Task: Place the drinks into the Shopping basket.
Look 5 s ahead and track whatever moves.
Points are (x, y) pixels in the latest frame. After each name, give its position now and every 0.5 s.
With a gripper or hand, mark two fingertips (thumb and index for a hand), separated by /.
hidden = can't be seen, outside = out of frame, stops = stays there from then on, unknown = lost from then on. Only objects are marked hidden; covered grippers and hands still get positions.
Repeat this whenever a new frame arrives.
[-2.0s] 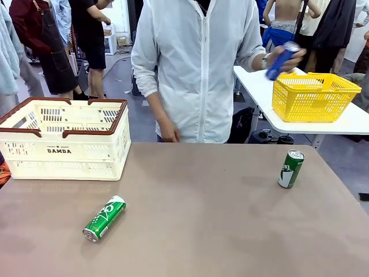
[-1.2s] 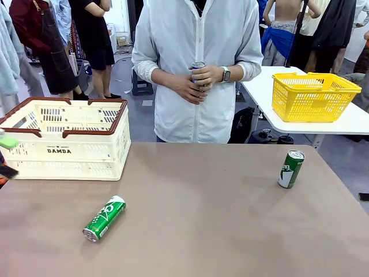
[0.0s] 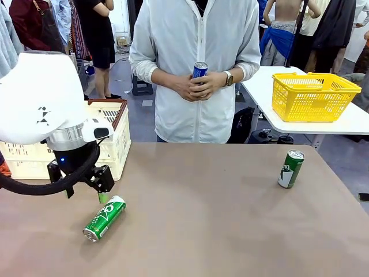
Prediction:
bright green soda can: (104, 219) (104, 219) (104, 219) (104, 219) (104, 219) (105, 219) (90, 206) (48, 183) (44, 171) (25, 112) (40, 105)
robot's left gripper: (103, 201)/(72, 195) (107, 199)/(79, 190) (113, 196)/(94, 183) (115, 219)/(96, 206) (117, 224)/(98, 213) (112, 227)/(100, 220) (106, 216)/(93, 210) (60, 189)/(39, 186) (60, 187)/(39, 184) (42, 106)/(24, 106) (53, 110)/(38, 110)

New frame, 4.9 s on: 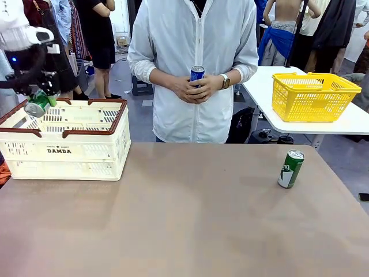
bright green soda can: (39, 103) (42, 110) (52, 114) (58, 129) (64, 149) (71, 163) (77, 164) (73, 164) (62, 164) stops
blue drink can: (197, 82) (197, 81) (195, 81) (194, 81) (193, 81) (192, 80) (190, 77) (186, 76) (188, 76) (190, 76) (191, 80)
hand on the left: (190, 78)/(202, 92) (190, 78)/(202, 92) (189, 77)/(201, 91) (188, 76)/(200, 90) (188, 77)/(199, 88) (188, 76)/(199, 87) (185, 73)/(196, 83) (182, 72)/(190, 81) (184, 72)/(192, 81) (186, 72)/(195, 82) (187, 75)/(196, 85)
hand on the right: (194, 77)/(189, 83) (194, 76)/(189, 83) (193, 76)/(188, 83) (193, 75)/(187, 82) (202, 84)/(191, 93) (216, 123)/(213, 133) (226, 142)/(229, 151) (221, 141)/(224, 151) stops
robot's left gripper: (53, 106)/(37, 106) (54, 114)/(38, 114) (62, 112)/(47, 111) (68, 132)/(54, 132) (73, 147)/(59, 147) (76, 142)/(54, 143) (70, 120)/(48, 125) (48, 95)/(37, 119) outside outside outside

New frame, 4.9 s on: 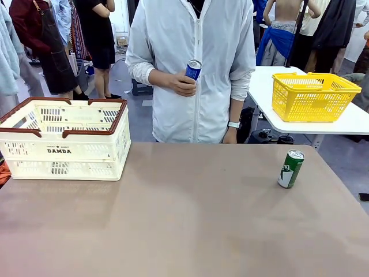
dark green and white can: (291, 169) (291, 169) (291, 169) (291, 169) (291, 169) (291, 169) (291, 169) (291, 169) (292, 170) (299, 168) (339, 187)
blue drink can: (190, 76) (194, 94) (208, 131) (222, 163) (224, 166) (225, 167) (227, 169) stops
hand on the left: (186, 72)/(195, 82) (192, 88)/(198, 99) (208, 124)/(215, 135) (224, 154)/(233, 166) (226, 156)/(237, 168) (228, 157)/(241, 167) (229, 158)/(242, 167) (229, 158)/(243, 167) (229, 156)/(243, 159) (188, 120)/(192, 130) (152, 138)/(150, 146)
hand on the right: (223, 142)/(226, 151) (224, 142)/(226, 151) (225, 143)/(228, 151) (226, 143)/(229, 151) (226, 143)/(229, 151) (226, 143)/(228, 151) (225, 143)/(227, 151) (224, 143)/(227, 151) (225, 143)/(228, 151) (221, 143)/(224, 151) (211, 142)/(215, 150)
robot's right gripper: (359, 197)/(368, 171) (358, 197)/(366, 171) (326, 173)/(306, 160) (339, 173)/(312, 167) (328, 153)/(304, 148) (311, 150)/(289, 148) (305, 158)/(282, 157) (305, 161)/(283, 159) (301, 164)/(287, 163) (310, 162)/(294, 160) (357, 179)/(336, 174)

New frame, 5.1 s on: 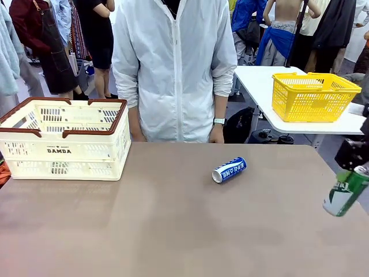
dark green and white can: (347, 191) (347, 194) (276, 179) (201, 187) (155, 194) (155, 199) stops
hand on the left: (145, 141)/(141, 149) (139, 141)/(136, 149) (135, 142)/(132, 150) outside outside outside outside (161, 141)/(157, 150) (159, 142)/(156, 150) stops
hand on the right: (209, 141)/(213, 150) (209, 143)/(212, 151) (210, 142)/(213, 150) (218, 142)/(221, 151) (224, 143)/(227, 151) stops
robot's left gripper: outside outside outside outside outside outside outside outside outside outside (17, 122)/(10, 153)
robot's right gripper: (361, 185)/(339, 180) (358, 189)/(336, 184) (278, 174)/(256, 171) (180, 174)/(160, 174) (163, 188)/(145, 190) (166, 184)/(143, 185) (172, 166)/(141, 166) (237, 153)/(208, 139) (359, 172)/(359, 135) (362, 176)/(368, 142) (365, 175)/outside

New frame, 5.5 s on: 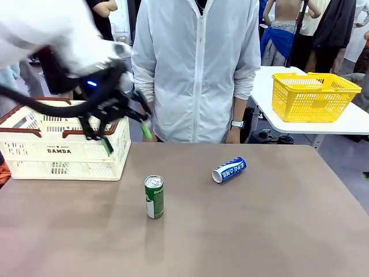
dark green and white can: (155, 197) (155, 197) (155, 197) (155, 197) (155, 197) (155, 197) (140, 172) (103, 108) (79, 92) (79, 103) (81, 110)
robot's left gripper: (148, 140)/(113, 152) (149, 160)/(116, 163) (160, 175)/(128, 179) (168, 187)/(138, 188) (166, 195)/(138, 193) (163, 194)/(145, 193) (162, 191)/(144, 189) (115, 118)/(97, 116) (81, 81)/(64, 82) (86, 102)/(70, 104) (86, 99)/(70, 101)

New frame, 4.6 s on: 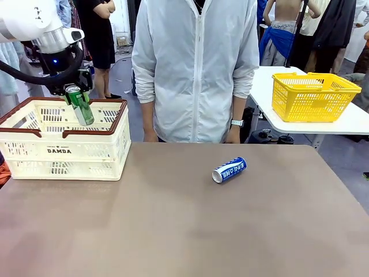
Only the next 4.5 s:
dark green and white can: (80, 106) (81, 111) (82, 131) (83, 145) stops
robot's left gripper: (86, 100)/(70, 103) (87, 103)/(71, 105) (86, 129)/(72, 128) (86, 141)/(72, 140) (90, 136)/(67, 135) (82, 108)/(60, 112) (31, 100)/(24, 121) (2, 116)/(7, 142) outside/(3, 140) outside/(4, 141)

